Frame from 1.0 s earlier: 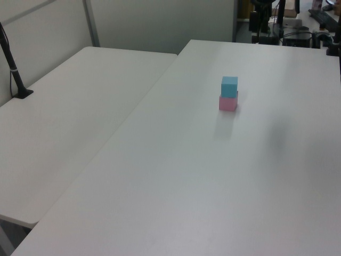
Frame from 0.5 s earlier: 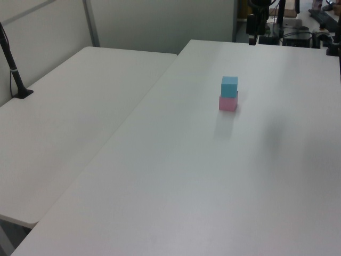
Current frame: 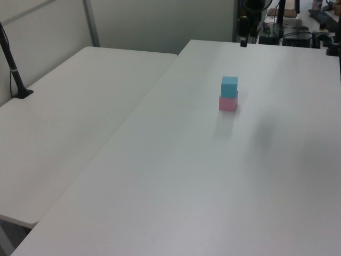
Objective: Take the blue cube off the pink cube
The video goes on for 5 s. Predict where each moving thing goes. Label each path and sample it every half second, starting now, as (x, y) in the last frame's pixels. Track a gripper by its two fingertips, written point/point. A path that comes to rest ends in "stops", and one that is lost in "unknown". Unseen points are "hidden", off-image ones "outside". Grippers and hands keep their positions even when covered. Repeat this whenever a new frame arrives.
blue cube: (229, 87) (229, 87) (229, 87) (229, 87) (229, 87) (238, 79) (272, 57) (285, 65) (286, 73) stops
black robot gripper: (244, 46)/(253, 36) (215, 71)/(225, 60) (213, 87)/(220, 75) (222, 84)/(225, 72) (227, 92)/(229, 81) (237, 84)/(239, 74) (271, 62)/(272, 53) (286, 69)/(285, 60) (286, 76)/(285, 66) (280, 61)/(280, 50) (276, 40)/(279, 31)

